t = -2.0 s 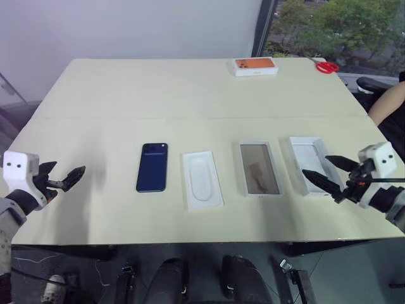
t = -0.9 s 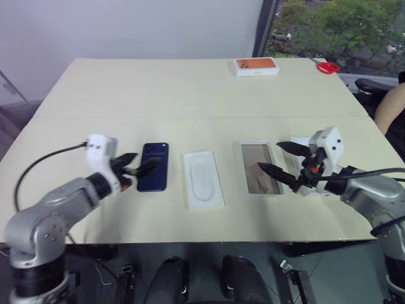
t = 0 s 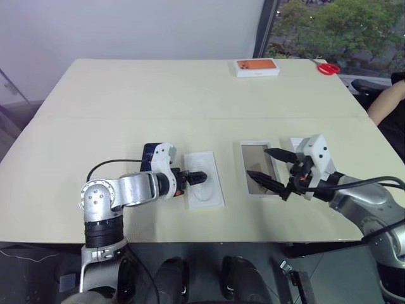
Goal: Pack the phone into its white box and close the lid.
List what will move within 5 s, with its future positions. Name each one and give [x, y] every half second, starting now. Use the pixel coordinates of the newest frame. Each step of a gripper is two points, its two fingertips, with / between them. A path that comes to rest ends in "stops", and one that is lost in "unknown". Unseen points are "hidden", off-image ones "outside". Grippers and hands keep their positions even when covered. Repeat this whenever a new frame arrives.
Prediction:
white molded insert tray: [204, 180] [208, 175] [231, 152] [258, 168] [266, 169] [266, 169] [265, 169] [265, 168] [261, 165] [259, 164] [254, 162]
white box lid with blue phone picture: [315, 167] [315, 167] [323, 170] [321, 169] [321, 169] [321, 169] [321, 169] [322, 169] [315, 167] [314, 166] [308, 164]
left gripper: [207, 176]/[192, 177] [198, 176]/[195, 177] [219, 152]/[216, 154] [246, 157]/[245, 165] [257, 157]/[255, 166] [264, 158]/[248, 162] [225, 147]/[207, 142] [206, 186]/[196, 166] [208, 190]/[199, 169] [194, 180]/[182, 163] [144, 153]/[125, 149]
right gripper: [246, 172]/[264, 150] [247, 172]/[265, 151] [269, 161]/[289, 141] [284, 174]/[306, 154] [286, 182]/[308, 161] [287, 184]/[309, 163] [273, 174]/[280, 169] [258, 169]/[260, 163] [256, 149]/[258, 146] [244, 158]/[247, 155] [196, 163]/[198, 160]

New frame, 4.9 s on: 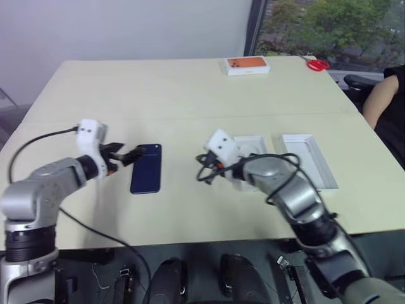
dark blue phone: [147, 168] [147, 168] [149, 168] [150, 164] [152, 164] [158, 161] [178, 153] [241, 142] [260, 155] [261, 162] [263, 164]
white molded insert tray: [254, 162] [255, 163] [257, 163] [256, 163] [256, 163] [257, 163] [261, 164] [266, 166] [266, 165] [265, 165] hidden
white box base: [254, 163] [255, 164] [257, 165] [256, 164] [256, 164] [257, 165] [261, 165] [266, 167] stops
white box lid with blue phone picture: [308, 163] [309, 164] [311, 165] [310, 164] [310, 164] [311, 165] [316, 166] [322, 169] stops
left gripper: [146, 149]/[124, 145] [136, 166]/[129, 167] [151, 170]/[137, 175] [163, 172]/[149, 177] [155, 170]/[147, 175] [151, 166]/[147, 171] [169, 158]/[166, 163] [231, 146]/[229, 150] [253, 155]/[251, 159] [268, 155]/[249, 165] [235, 143]/[218, 147]
right gripper: [201, 161]/[204, 158] [174, 173]/[176, 170] [162, 178]/[164, 175] [163, 178]/[165, 174] [166, 179]/[168, 175] [185, 171]/[187, 168] [219, 157]/[221, 154] [281, 156]/[283, 153] [304, 155]/[306, 153] [303, 154]/[306, 152] [284, 156]/[287, 153]

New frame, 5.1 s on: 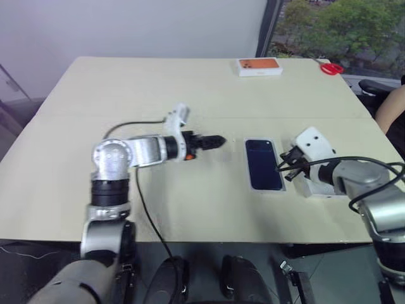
dark blue phone: [263, 165] [265, 165] [263, 165] [261, 165] [258, 167] [255, 169] [255, 169] [255, 173] stops
white box base: [264, 166] [266, 167] [264, 166] [262, 166] [258, 168] [255, 170] [255, 170] [255, 174] stops
left gripper: [226, 140]/[211, 143] [202, 160]/[186, 143] [232, 168]/[228, 167] [244, 186]/[241, 183] [238, 184]/[235, 181] [229, 179]/[226, 176] [236, 186]/[233, 183] [239, 195]/[236, 192] [233, 190]/[229, 187] [215, 172]/[211, 171] [211, 172]/[208, 171]
right gripper: [280, 156]/[282, 154] [281, 157]/[283, 155] [283, 172]/[285, 169] [279, 183]/[282, 180] [276, 189]/[279, 186] [274, 192]/[276, 190] [274, 187]/[277, 184] [276, 191]/[278, 188] [279, 184]/[282, 183] [290, 172]/[299, 176] [300, 179]/[304, 181]

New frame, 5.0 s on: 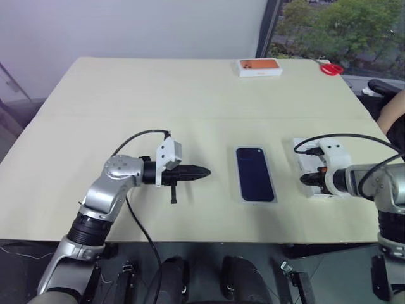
white box lid with blue phone picture: [319, 168] [261, 133] [206, 151] [222, 163] [235, 163] [244, 172] [246, 172] [245, 172] [248, 172] stops
left gripper: [211, 172]/[208, 171] [193, 163]/[190, 162] [182, 155]/[179, 154] [202, 164]/[199, 162] [232, 169]/[230, 167] [225, 160]/[223, 158] [208, 179]/[206, 177] [223, 180]/[220, 177] [230, 176]/[226, 174] [224, 176]/[222, 175] [230, 180]/[227, 177]
right gripper: [300, 179]/[304, 181] [259, 149]/[263, 151] [197, 160]/[203, 163] [218, 156]/[229, 167] [244, 136]/[259, 148] [271, 149]/[288, 156] [278, 163]/[284, 160] [270, 172]/[273, 170] [270, 176]/[272, 173] stops

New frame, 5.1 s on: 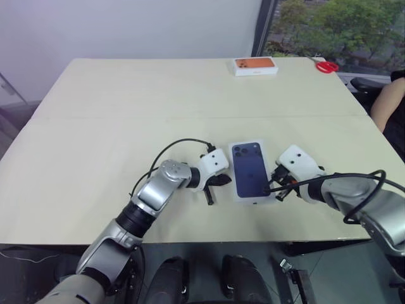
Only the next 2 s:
left gripper: [232, 181]/[229, 178] [234, 179]/[231, 177] [236, 177]/[233, 175] [237, 173]/[234, 172] [243, 158]/[240, 156]
right gripper: [271, 178]/[273, 175] [272, 179]/[275, 176] [273, 180]/[276, 177] [279, 180]/[282, 178] [273, 190]/[276, 188]

